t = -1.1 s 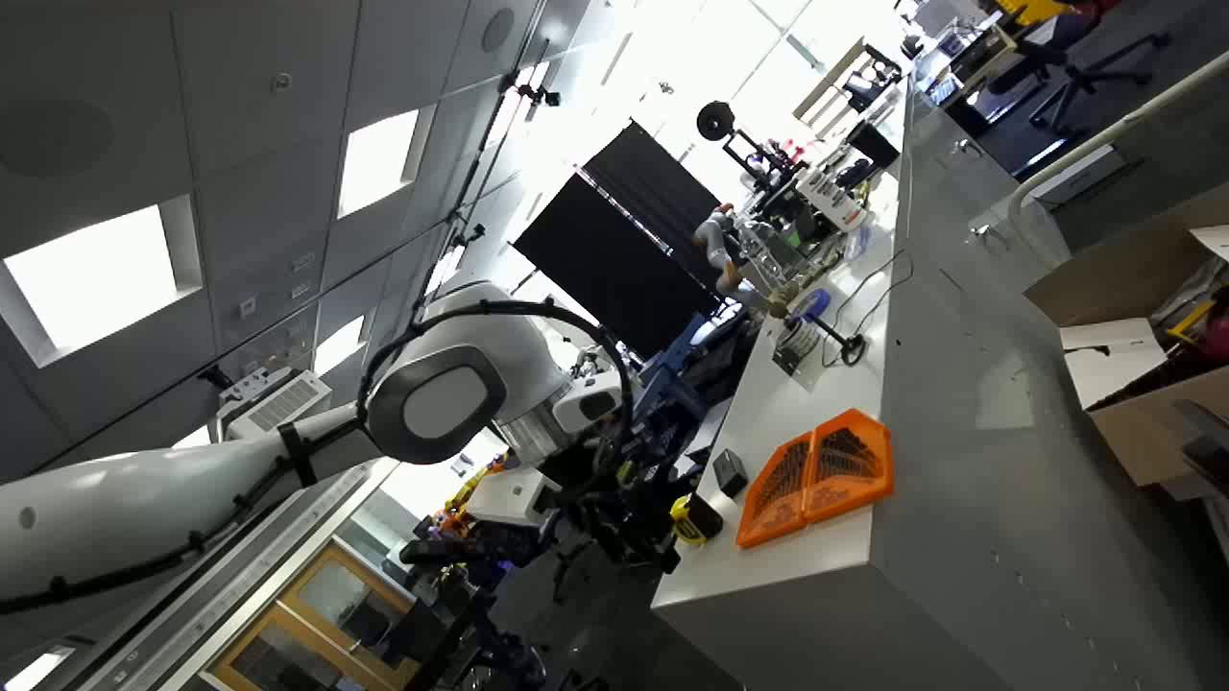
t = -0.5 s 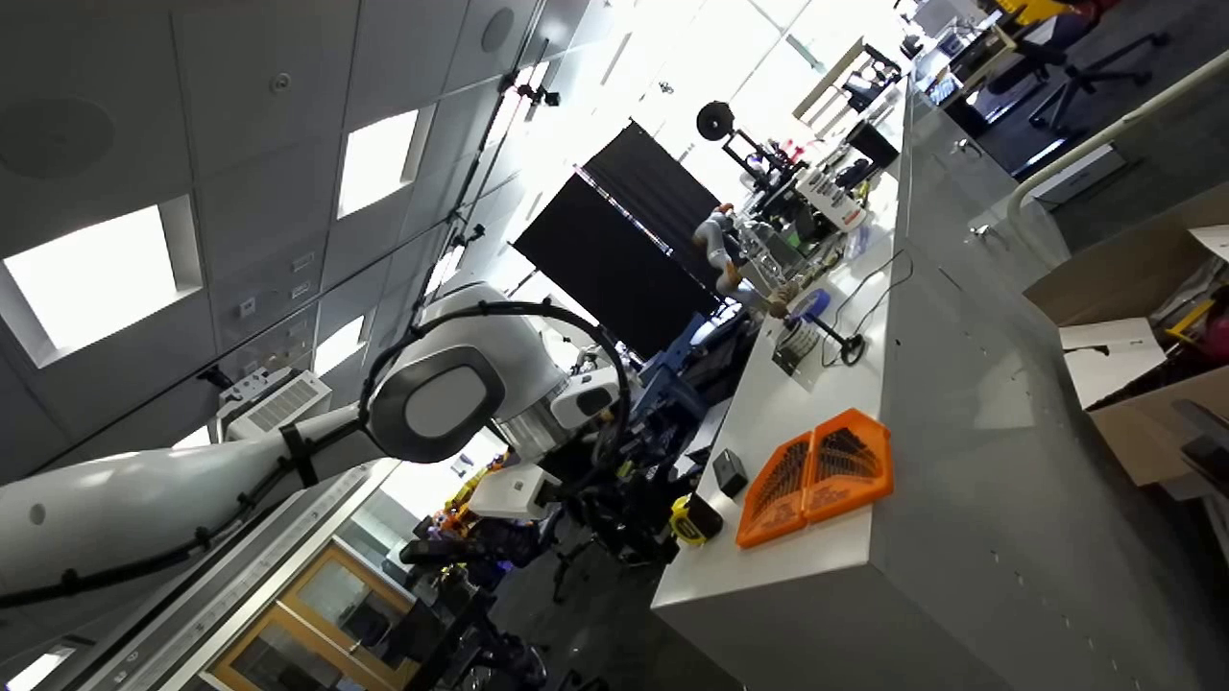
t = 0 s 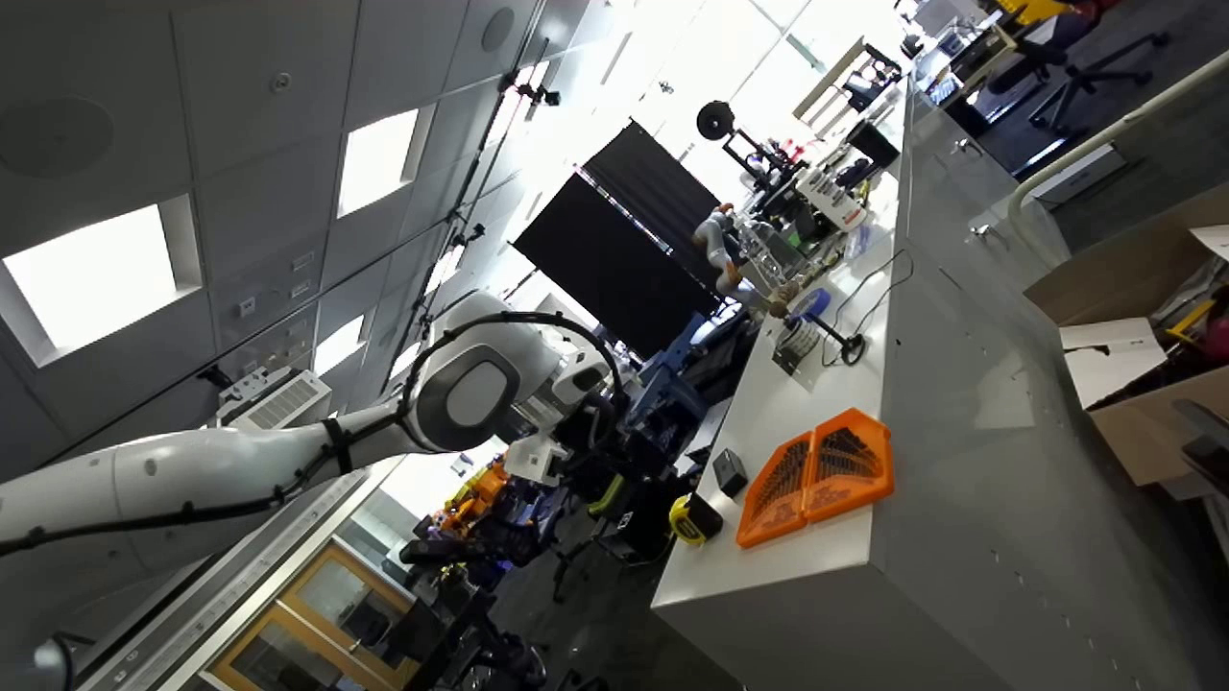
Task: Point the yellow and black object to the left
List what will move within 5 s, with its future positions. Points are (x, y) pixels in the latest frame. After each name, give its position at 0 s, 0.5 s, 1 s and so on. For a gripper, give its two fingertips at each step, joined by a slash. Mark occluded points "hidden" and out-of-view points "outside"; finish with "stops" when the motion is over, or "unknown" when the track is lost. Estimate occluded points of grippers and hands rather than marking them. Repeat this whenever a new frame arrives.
gripper: (676, 486)/(640, 480) (684, 474)/(660, 457) (686, 478)/(662, 463) (671, 473)/(650, 453) (654, 486)/(646, 460) (667, 489)/(661, 464) (672, 504)/(668, 480) (677, 513)/(672, 489) (681, 512)/(677, 489) (686, 514)/(682, 492) (689, 516)/(686, 503)

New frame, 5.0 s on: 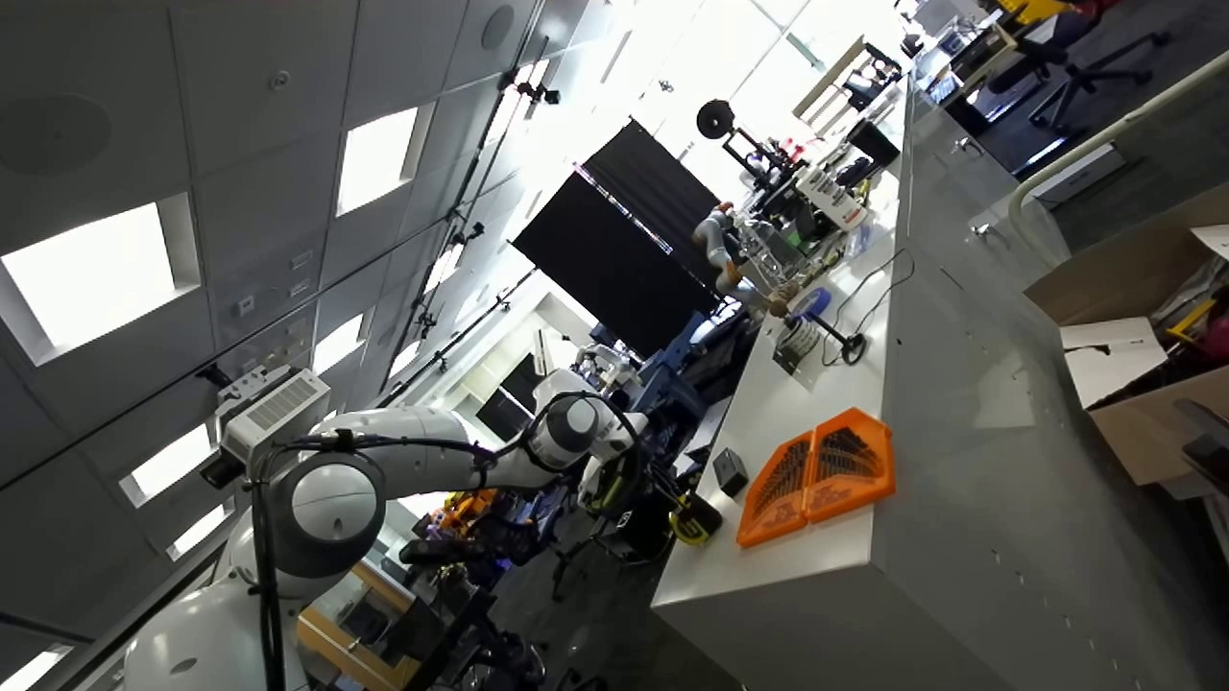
yellow and black tape measure: (695, 520) (685, 515) (674, 510) (665, 505) (669, 505) (680, 505) (688, 508) (697, 516) stops
gripper: (689, 516)/(686, 503) (693, 511)/(686, 501) (683, 491)/(671, 490) (669, 489)/(652, 497) (675, 485)/(655, 502) (681, 486)/(663, 507) (690, 489)/(676, 511) (696, 496)/(681, 519) (685, 475)/(660, 514) (663, 463)/(636, 501) (657, 461)/(628, 499)

